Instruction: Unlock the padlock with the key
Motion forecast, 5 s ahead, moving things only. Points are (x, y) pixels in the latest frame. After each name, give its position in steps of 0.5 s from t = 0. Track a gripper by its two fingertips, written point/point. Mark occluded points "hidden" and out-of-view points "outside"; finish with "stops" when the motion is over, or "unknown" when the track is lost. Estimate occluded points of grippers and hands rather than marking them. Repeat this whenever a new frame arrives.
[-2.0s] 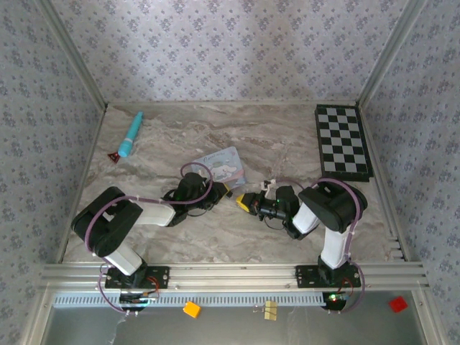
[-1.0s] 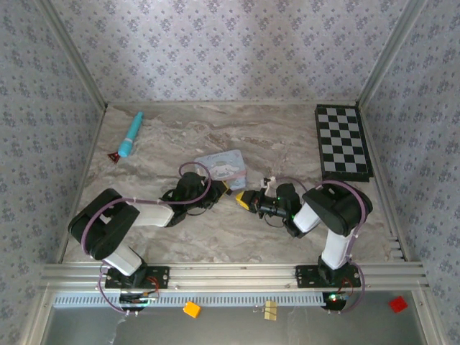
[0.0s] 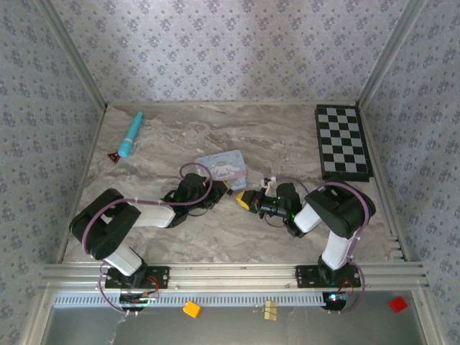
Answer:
robot's left gripper: (228, 189)/(229, 188) (228, 189)/(229, 188) (231, 188)/(232, 187) (231, 186)/(232, 185) (230, 189)/(232, 186) (232, 192)/(235, 188) (232, 194)/(237, 189) (230, 197)/(235, 192) (230, 196)/(234, 192) (231, 194)/(233, 192) (220, 201)/(226, 197)

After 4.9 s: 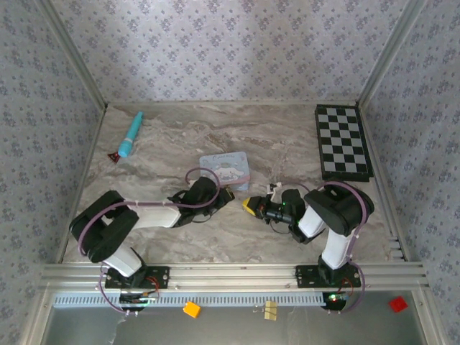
small silver key: (241, 201) (244, 202) (244, 202) (245, 202) (243, 204) (238, 205) (235, 206) (236, 203) (235, 200) (233, 200) (231, 198)
robot's left gripper: (223, 201)/(228, 196) (223, 197)/(230, 194) (226, 195)/(236, 192) (227, 193)/(234, 191) (226, 194)/(230, 193) (227, 196)/(230, 194) (228, 196)/(230, 194) (230, 193)/(232, 192) (230, 194)/(231, 192) (228, 193)/(229, 191) (227, 191)/(228, 189)
robot's right gripper: (244, 203)/(244, 203) (246, 203)/(247, 203) (247, 202)/(247, 202) (247, 203)/(247, 203) (247, 203)/(247, 203) (240, 206)/(240, 206) (238, 207)/(239, 208) (239, 205)/(239, 205) (237, 201)/(237, 201) (236, 200)/(236, 200) (234, 199)/(234, 199)

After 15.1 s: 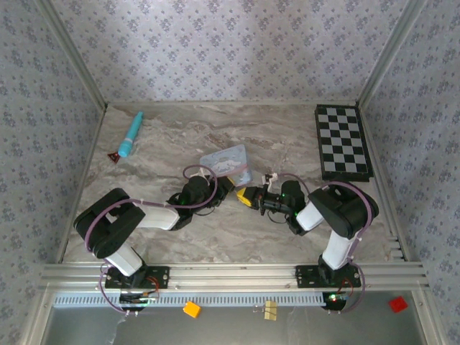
small dark padlock: (231, 188) (231, 188) (234, 187) (236, 186) (237, 185) stops
small silver key: (236, 193) (234, 193) (237, 192) (239, 191) (241, 191) (241, 190) stops
robot's left gripper: (233, 185)/(234, 183) (233, 185)/(234, 183) (236, 184)/(237, 182) (238, 184)/(239, 182) stops
robot's right gripper: (238, 193)/(238, 194) (237, 194)/(237, 194) (240, 193)/(240, 193) (241, 192)/(241, 193) (243, 191)/(243, 191) (244, 191)/(244, 191) (245, 190)/(245, 190) stops

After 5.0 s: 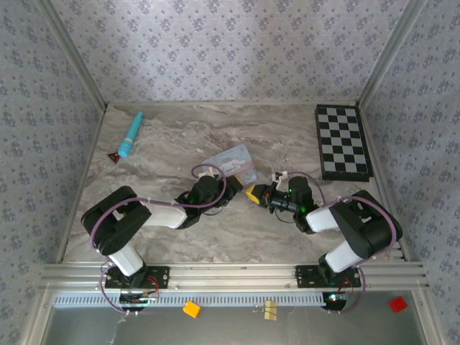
robot's right gripper: (248, 191)/(248, 191) (246, 189)/(246, 189) (244, 196)/(244, 196) (241, 195)/(241, 195) (241, 196)/(241, 196) (240, 196)/(240, 196) (239, 195)/(239, 195) (243, 189)/(243, 189) (243, 190)/(243, 190) (240, 191)/(240, 191) (244, 187)/(244, 187)

